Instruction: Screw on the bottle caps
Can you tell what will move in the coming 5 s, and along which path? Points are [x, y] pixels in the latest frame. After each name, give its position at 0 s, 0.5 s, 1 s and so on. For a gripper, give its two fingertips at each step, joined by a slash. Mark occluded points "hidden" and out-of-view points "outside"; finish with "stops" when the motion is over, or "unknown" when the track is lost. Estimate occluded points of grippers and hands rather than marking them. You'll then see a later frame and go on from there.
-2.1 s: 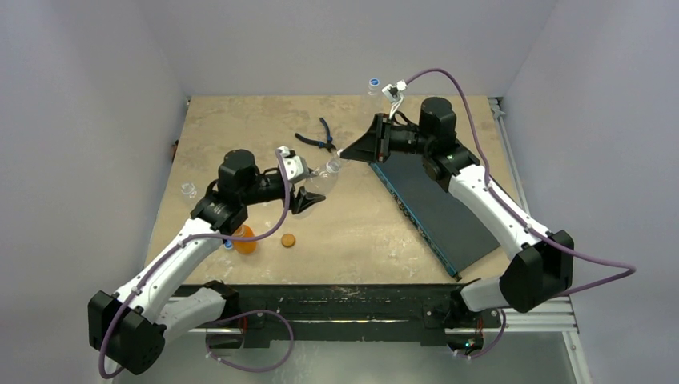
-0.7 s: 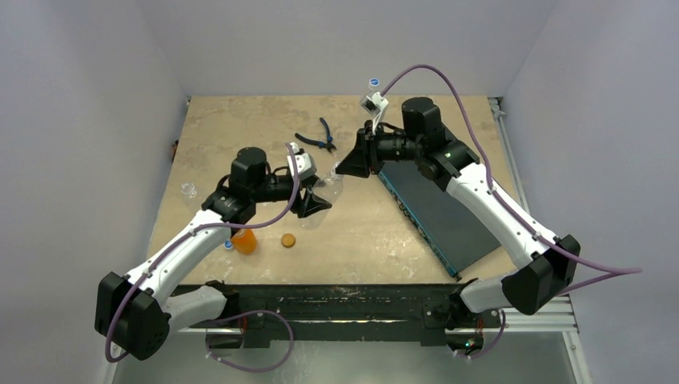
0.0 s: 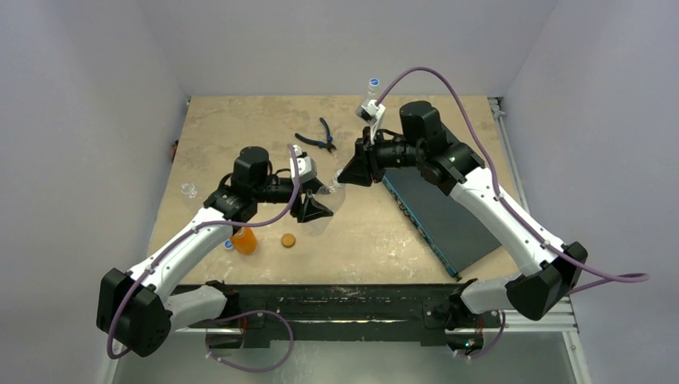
clear plastic bottle: [324, 207] [325, 210] [321, 201] [322, 191] [324, 183] [326, 182] [327, 181] [327, 182] [326, 184] [328, 196] [329, 198]
white bottle cap: [341, 176] [342, 179] [335, 173] hidden hidden hidden hidden [330, 155] [329, 155] [331, 166] [332, 167]
robot's left gripper: [330, 192]/[333, 211] [330, 196]/[333, 214] [322, 187]/[330, 204] [315, 173]/[327, 189] [318, 167]/[332, 181] [322, 163]/[336, 176] [325, 158]/[339, 172] [329, 166]/[342, 181] [325, 173]/[334, 188] [329, 188]/[335, 204] [330, 188]/[336, 205]
robot's right gripper: [339, 179]/[343, 172] [340, 182]/[344, 175] [333, 175]/[337, 168] [328, 162]/[334, 158] [326, 154]/[334, 152] [325, 155]/[338, 153] [320, 155]/[348, 149] [329, 157]/[359, 146] [342, 161]/[359, 146] [337, 170]/[343, 152] [333, 170]/[340, 153]

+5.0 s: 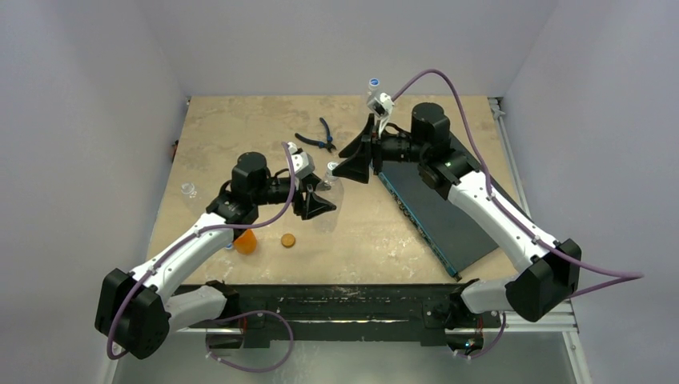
clear plastic bottle: [329, 198] [329, 199] [329, 199] [329, 200] [329, 201] [329, 205] [330, 209] [329, 205] [329, 188] [332, 175] [334, 172]
robot's left gripper: [330, 188]/[336, 205] [331, 189]/[336, 205] [331, 189]/[336, 205] [331, 190]/[336, 206] [331, 190]/[336, 206] [332, 192]/[337, 207] [335, 203]/[337, 218] [331, 193]/[336, 208] [325, 172]/[337, 184] [323, 162]/[337, 173] [325, 158]/[339, 168]
robot's right gripper: [333, 170]/[339, 154] [328, 172]/[333, 160] [327, 172]/[333, 160] [327, 172]/[333, 160] [329, 171]/[334, 161] [330, 170]/[333, 163] [332, 180]/[333, 172] [330, 173]/[332, 165] [326, 152]/[332, 147] [327, 142]/[336, 139] [329, 136]/[338, 135]

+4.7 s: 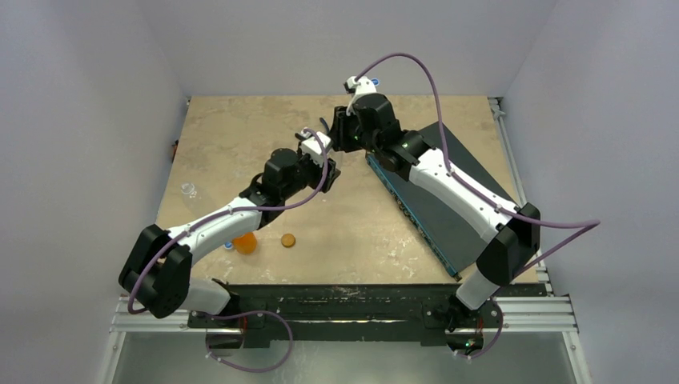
clear plastic bottle: [333, 173] [334, 172] [334, 171] [333, 172] [333, 181] [334, 194] [334, 198] [335, 193] [337, 183] [339, 173] [342, 164]
white bottle cap: hidden hidden hidden hidden [335, 149] [337, 160] [338, 163] hidden hidden hidden hidden
robot's left gripper: [324, 159]/[338, 169] [326, 157]/[340, 168] [326, 154]/[340, 165] [327, 159]/[340, 171] [331, 171]/[340, 185] [337, 186]/[341, 202] [338, 188]/[341, 204] [338, 188]/[341, 204] [337, 187]/[341, 202] [333, 162]/[344, 173] [335, 151]/[349, 161]
robot's right gripper: [328, 138]/[337, 136] [329, 136]/[339, 134] [324, 142]/[341, 139] [333, 154]/[362, 145] [350, 150]/[362, 136] [347, 164]/[350, 145] [337, 168]/[340, 152] [334, 170]/[335, 157] [333, 164]/[334, 158] [329, 140]/[336, 135] [331, 128]/[341, 125]

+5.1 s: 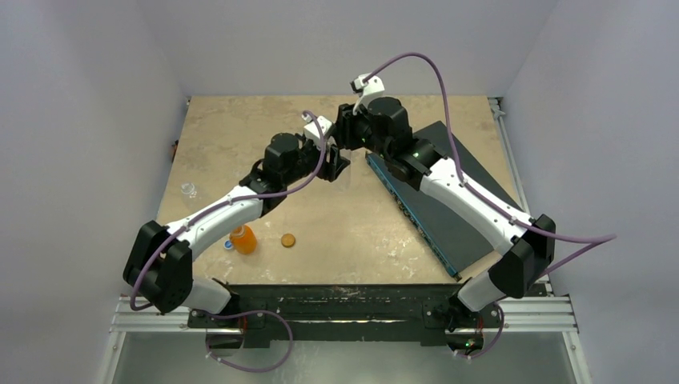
clear plastic bottle: [343, 162] [342, 160] [339, 163] [338, 176] [338, 184] [339, 186] [340, 187] [341, 187] [343, 179] [341, 169] [338, 164]
white bottle cap: hidden hidden [338, 132] [338, 143] [338, 150] [339, 151] [339, 151] [340, 150] [339, 141] [339, 133] [339, 131]
robot's left gripper: [334, 150]/[348, 160] [334, 145]/[347, 156] [336, 151]/[347, 164] [338, 165]/[345, 181] [340, 174]/[345, 191] [341, 175]/[345, 192] [342, 176]/[346, 192] [344, 176]/[348, 192] [343, 165]/[350, 179] [339, 157]/[348, 171] [335, 152]/[345, 166]
robot's right gripper: [330, 130]/[342, 126] [326, 130]/[353, 123] [339, 148]/[362, 134] [342, 155]/[351, 135] [337, 155]/[341, 139] [337, 155]/[340, 141] [336, 155]/[339, 146] [336, 154]/[339, 147] [334, 145]/[340, 137] [334, 140]/[343, 132] [330, 150]/[348, 135]

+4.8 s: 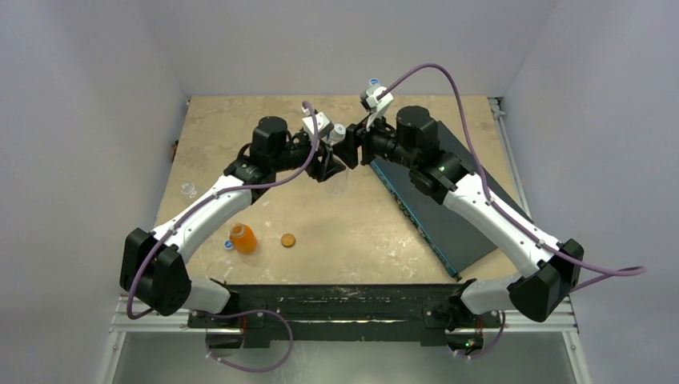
clear plastic bottle: [338, 163] [338, 165] [339, 181] [339, 187] stops
white bottle cap: [338, 129] [342, 135] [344, 149] [344, 155] [344, 156] [344, 158] [344, 160] hidden [345, 160] [344, 158] hidden
robot's left gripper: [335, 152]/[345, 166] [337, 156]/[346, 170] [341, 172]/[346, 187] [341, 178]/[345, 193] stops
robot's right gripper: [330, 149]/[345, 136] [335, 158]/[354, 140] [347, 161]/[366, 145] [346, 164]/[361, 151] [341, 162]/[355, 150] [341, 156]/[348, 150] [340, 158]/[345, 153] [336, 165]/[341, 161] [338, 169]/[344, 162] [344, 153]/[360, 143] [335, 156]/[351, 146]

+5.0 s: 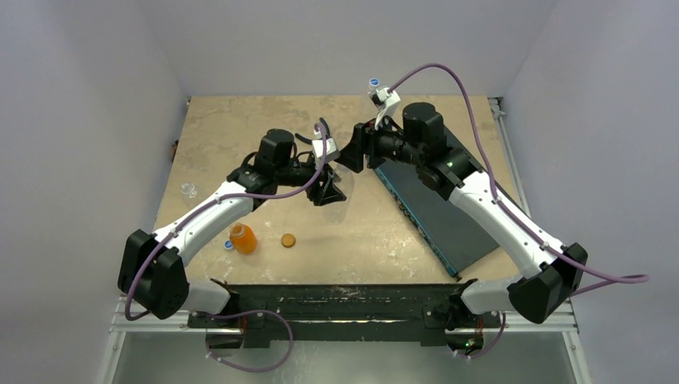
clear plastic bottle: [338, 191] [338, 191] [338, 191] [338, 191] [341, 194] [342, 190] [342, 174] [344, 162] [344, 158] [343, 165] [344, 175]
white bottle cap: hidden hidden hidden hidden [342, 157] [340, 152] hidden hidden hidden hidden [346, 141]
robot's left gripper: [341, 181]/[346, 196] [341, 180]/[346, 196] [341, 180]/[346, 195] [340, 180]/[346, 195] [344, 181]/[349, 195] [346, 181]/[351, 194] [336, 161]/[347, 173] [337, 148]/[350, 159] [335, 144]/[348, 155] [339, 149]/[350, 162] [347, 173]/[351, 188]
robot's right gripper: [335, 156]/[351, 147] [335, 156]/[349, 148] [335, 157]/[347, 150] [337, 156]/[345, 152] [338, 154]/[344, 149] [337, 155]/[343, 148] [332, 139]/[341, 134] [337, 126]/[347, 124] [335, 127]/[351, 125] [337, 137]/[362, 130] [349, 157]/[362, 142]

